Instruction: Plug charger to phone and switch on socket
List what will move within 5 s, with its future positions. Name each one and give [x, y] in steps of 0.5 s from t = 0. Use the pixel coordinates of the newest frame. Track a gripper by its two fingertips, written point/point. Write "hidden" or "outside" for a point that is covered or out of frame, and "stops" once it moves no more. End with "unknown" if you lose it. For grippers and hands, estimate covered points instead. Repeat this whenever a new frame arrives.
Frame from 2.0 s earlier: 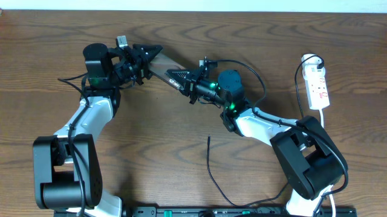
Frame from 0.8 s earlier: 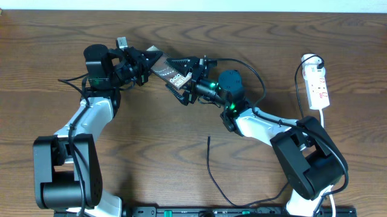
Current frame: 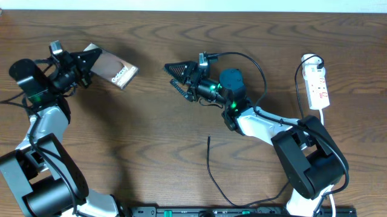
Galaxy smartphone: [111, 66] [115, 72] [115, 74] stops
robot's left gripper: [101, 52]/[101, 51] [106, 55]/[106, 55] [107, 56]/[107, 56] [109, 57]/[109, 57] stops
robot's right gripper: [166, 68]/[171, 82] [175, 60]/[192, 75] [194, 96]/[222, 103] [196, 133]/[223, 140] [193, 141]/[220, 147] [200, 143]/[212, 146] [203, 145]/[211, 146] [206, 145]/[213, 147] [207, 145]/[215, 147] [208, 146]/[215, 148] [205, 144]/[212, 146]

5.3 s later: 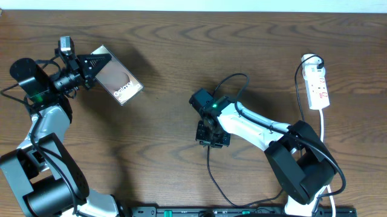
Galaxy smartphone: [117, 75] [117, 75] [117, 75] [117, 75] [118, 76] [118, 77] [126, 78] [137, 79] [137, 79] [138, 80] [144, 80]
black charger cable: [266, 151] [266, 151] [266, 151] [263, 149] [255, 143] [248, 138] [243, 135] [242, 136] [242, 135] stops
robot's left gripper: [110, 57]/[110, 57] [110, 57]/[110, 57] [110, 57]/[110, 57] [110, 57]/[110, 57] [110, 57]/[110, 57] [111, 59]/[111, 59] [125, 60]/[124, 59] [134, 61]/[134, 60] [134, 61]/[134, 60] [134, 61]/[134, 60] [141, 62]/[141, 61]
robot's right gripper: [205, 144]/[211, 146] [207, 144]/[210, 145] [208, 145]/[209, 145] [209, 145]/[209, 145] [171, 121]/[171, 121] [163, 124]/[163, 124] [160, 127]/[160, 127] [160, 127]/[160, 127] [160, 125]/[160, 125] [159, 121]/[159, 121] [159, 121]/[159, 121]

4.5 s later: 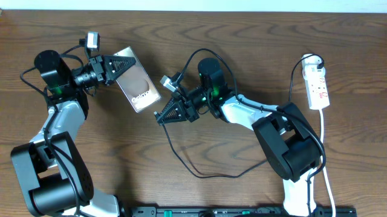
robot's right gripper: [159, 121]/[159, 121] [159, 121]/[159, 121] [160, 120]/[160, 120] [160, 119]/[160, 119] [160, 119]/[160, 119] [159, 118]/[159, 118] [159, 117]/[159, 117] [159, 117]/[159, 117] [158, 116]/[158, 116] stops

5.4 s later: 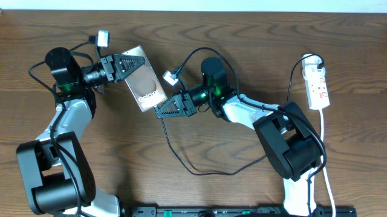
Galaxy smartphone: [145, 78] [145, 77] [145, 77] [146, 79] [147, 81] [143, 82] [127, 91] [130, 115] [125, 124] [128, 122] [132, 119]
black charger cable: [240, 130] [241, 130] [241, 130] [241, 130] [241, 131] [239, 130] [236, 131] [240, 138] stops
robot's left gripper: [144, 60]/[144, 60] [144, 59]/[144, 59] [144, 59]/[144, 59] [146, 60]/[146, 60] [148, 63]/[148, 63] [144, 62]/[144, 62] [122, 72]/[122, 71] [121, 106]/[121, 105] [115, 117]/[115, 116] [112, 119]/[116, 112] [112, 120]/[117, 111]
robot's right gripper: [157, 114]/[157, 114] [159, 112]/[159, 112] [159, 112]/[159, 112] [158, 108]/[158, 107] [158, 105]/[159, 100] [164, 98]/[166, 94] [177, 85]/[179, 84] stops

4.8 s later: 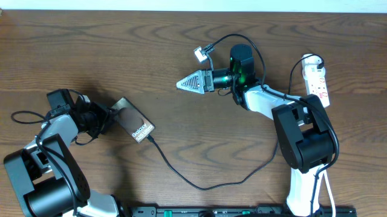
robot's left gripper: [112, 120]/[116, 112] [113, 120]/[118, 111] [104, 98]/[116, 86] [103, 94]/[117, 83] [119, 76]/[140, 66] [129, 70]/[154, 61] [126, 65]/[152, 57] [125, 68]/[151, 60] stops
robot's right gripper: [178, 85]/[180, 84] [178, 85]/[180, 84] [177, 83]/[182, 87] [198, 90]/[216, 99] [272, 48]/[300, 58] [336, 55]/[361, 71] [320, 72]/[342, 84] [322, 68]/[346, 77] [322, 66]/[345, 74] [301, 75]/[321, 81] [302, 75]/[321, 81]

